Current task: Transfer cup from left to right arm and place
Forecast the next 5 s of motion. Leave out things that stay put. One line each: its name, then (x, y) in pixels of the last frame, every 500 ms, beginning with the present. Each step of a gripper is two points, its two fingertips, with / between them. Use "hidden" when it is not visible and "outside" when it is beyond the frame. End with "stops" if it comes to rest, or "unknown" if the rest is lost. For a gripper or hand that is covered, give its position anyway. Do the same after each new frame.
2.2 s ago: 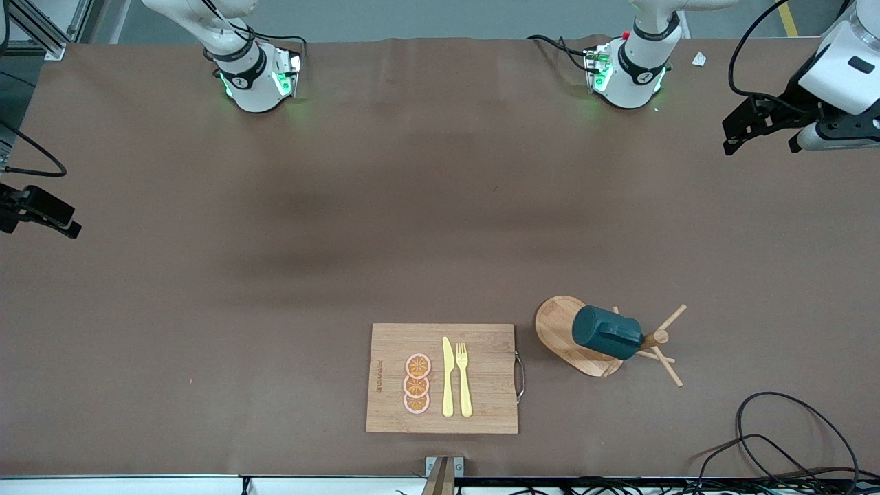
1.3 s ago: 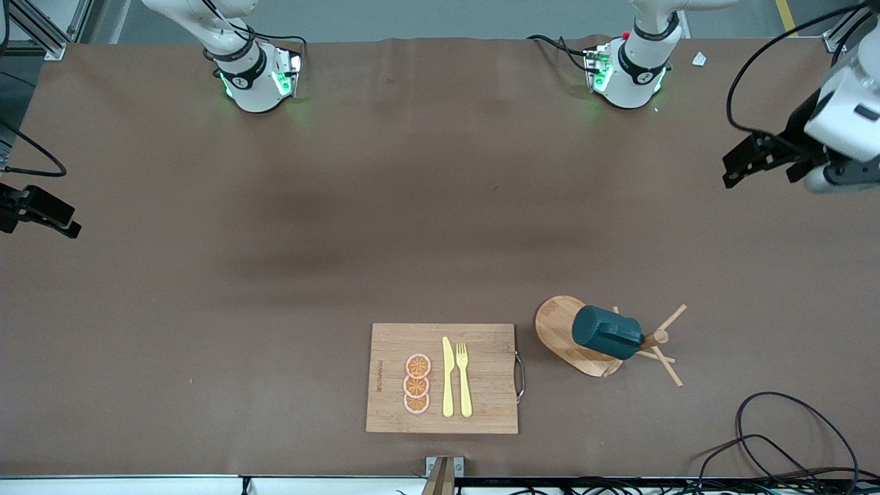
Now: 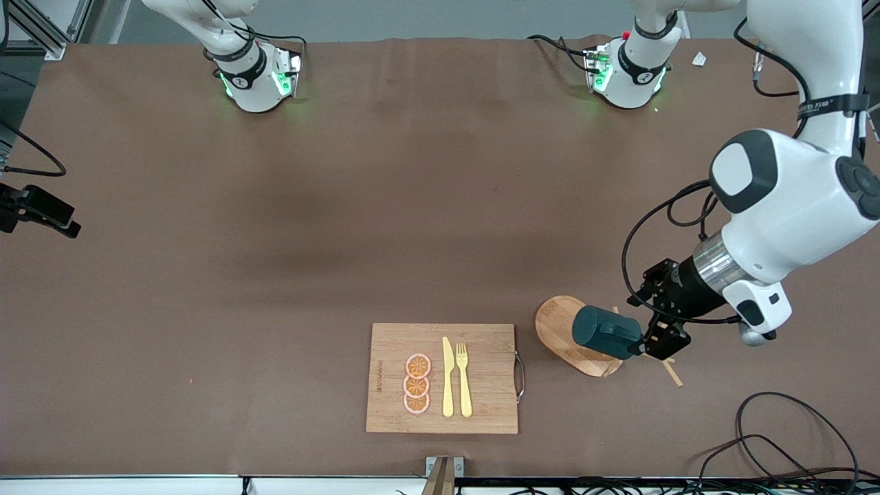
dark teal cup: (608, 333) (608, 333) (608, 333) (607, 333) (596, 328) (584, 323) (526, 288) (474, 264) (448, 256) (423, 251) (417, 249)
robot's left gripper: (632, 351)/(631, 305) (620, 359)/(615, 313) (609, 358)/(606, 313) (601, 356)/(598, 312) (598, 353)/(596, 315) (577, 342)/(579, 303) (507, 297)/(525, 266) (448, 259)/(477, 238) (421, 250)/(452, 234) (405, 252)/(435, 242) (402, 255)/(432, 251)
robot's right gripper: (16, 228)/(75, 233) (16, 228)/(75, 233) (16, 228)/(75, 233) (16, 228)/(75, 233) (16, 228)/(75, 233) (16, 228)/(75, 233) (16, 228)/(75, 232) (16, 228)/(75, 232) (16, 228)/(76, 232) (63, 244)/(121, 245) (92, 265)/(146, 263)

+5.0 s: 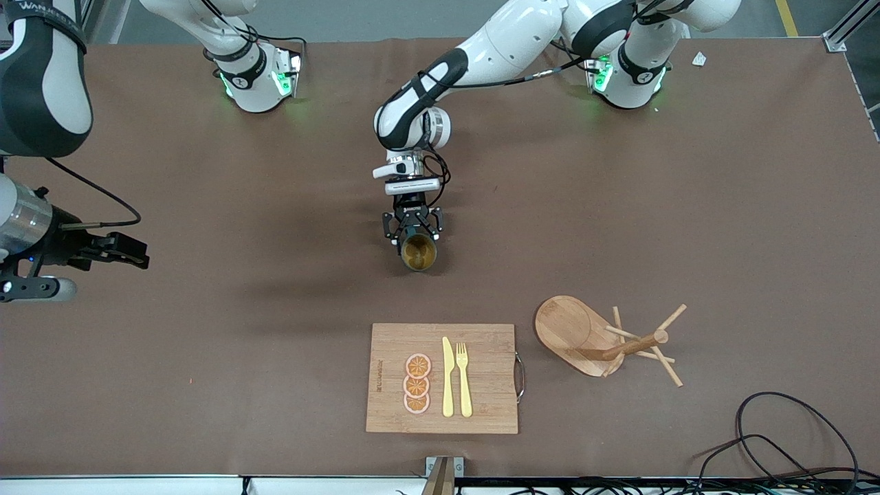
robot's left gripper: (402, 255)/(432, 251) (394, 237)/(429, 232) (394, 189)/(427, 176) (403, 154)/(441, 134) (488, 184)/(534, 160) (611, 239)/(664, 218) (691, 245)/(747, 232) (743, 216)/(805, 205) (768, 179)/(834, 176) (755, 162)/(818, 161) (761, 158)/(825, 157)
robot's right gripper: (92, 265)/(145, 263) (164, 271)/(214, 273) (203, 283)/(247, 288) (235, 291)/(273, 297) (276, 280)/(310, 290) (392, 254)/(422, 274) (418, 257)/(445, 281) (411, 254)/(439, 277) (408, 244)/(436, 268) (408, 241)/(436, 265) (406, 232)/(435, 256)

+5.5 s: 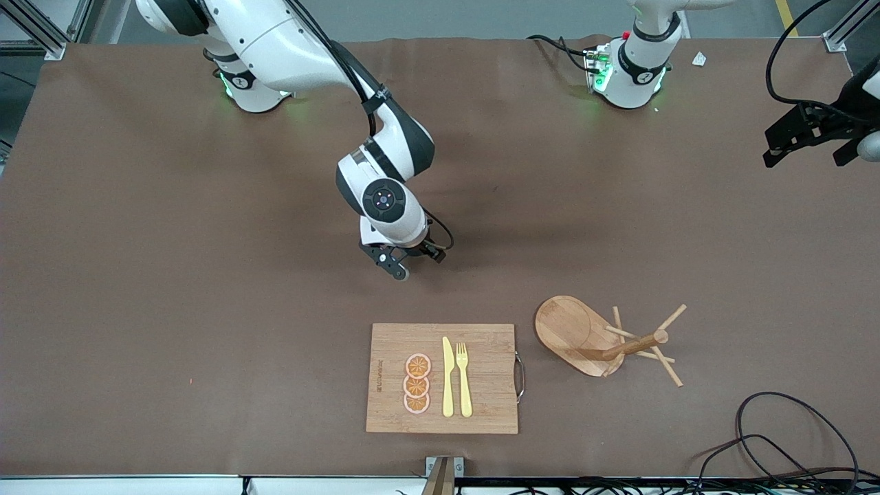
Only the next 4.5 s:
dark teal cup: hidden hidden (283, 296) (243, 308) (174, 329) (181, 331) stops
robot's right gripper: (409, 233)/(435, 254) (411, 237)/(416, 240) (357, 270)/(358, 270) (223, 311)/(225, 311) (179, 324)/(181, 324) (189, 326)/(191, 326) (159, 343)/(187, 337) (68, 332)/(122, 323) (17, 234)/(77, 233) outside/(55, 201)

